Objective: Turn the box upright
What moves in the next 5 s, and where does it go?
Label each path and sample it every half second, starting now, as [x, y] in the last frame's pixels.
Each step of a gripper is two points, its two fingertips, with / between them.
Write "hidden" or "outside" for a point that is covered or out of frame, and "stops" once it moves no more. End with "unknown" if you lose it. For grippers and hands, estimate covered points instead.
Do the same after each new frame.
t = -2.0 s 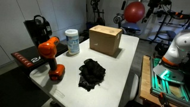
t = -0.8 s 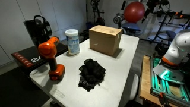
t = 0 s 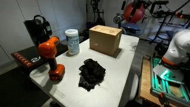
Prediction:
brown cardboard box: [105, 40] [105, 40] [105, 40] [106, 39] [107, 37] [108, 35] [110, 34] [111, 35] [113, 37] [114, 39] [114, 39]
gripper: [129, 21]/[129, 21] [122, 26]/[122, 25] [118, 28]/[117, 27] [118, 29]/[116, 29] [120, 28]/[118, 28] [121, 29]/[119, 30] [123, 31]/[121, 32] [126, 32]/[125, 34] [130, 30]/[129, 31] [136, 23]/[133, 24] [138, 18]/[134, 19]

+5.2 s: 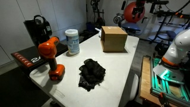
brown cardboard box: [114, 39] [114, 39] [114, 39] [114, 39] [114, 39] [113, 39] [113, 39] [114, 39] [112, 37] [109, 35] [110, 36]
gripper: [138, 18]/[133, 19] [127, 16]/[122, 16] [115, 20]/[108, 22] [111, 23]/[104, 26] [110, 26]/[104, 29] [108, 26]/[101, 29] [109, 27]/[102, 31] [110, 28]/[106, 31] [112, 25]/[109, 27] [111, 24]/[110, 25] [113, 23]/[112, 23]

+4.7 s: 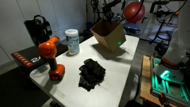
brown cardboard box: [109, 34] [111, 37] [112, 38] [112, 38] [112, 38] [112, 38] [112, 38] [115, 40] stops
gripper: [112, 24]/[111, 25] [114, 21]/[113, 21] [116, 20]/[116, 20] [117, 22]/[116, 23] [116, 23]/[113, 24] [117, 28]/[115, 28] [117, 29]/[117, 29] [119, 28]/[119, 28] [119, 28]/[119, 28] [120, 20]/[119, 20] [124, 9]/[121, 7]

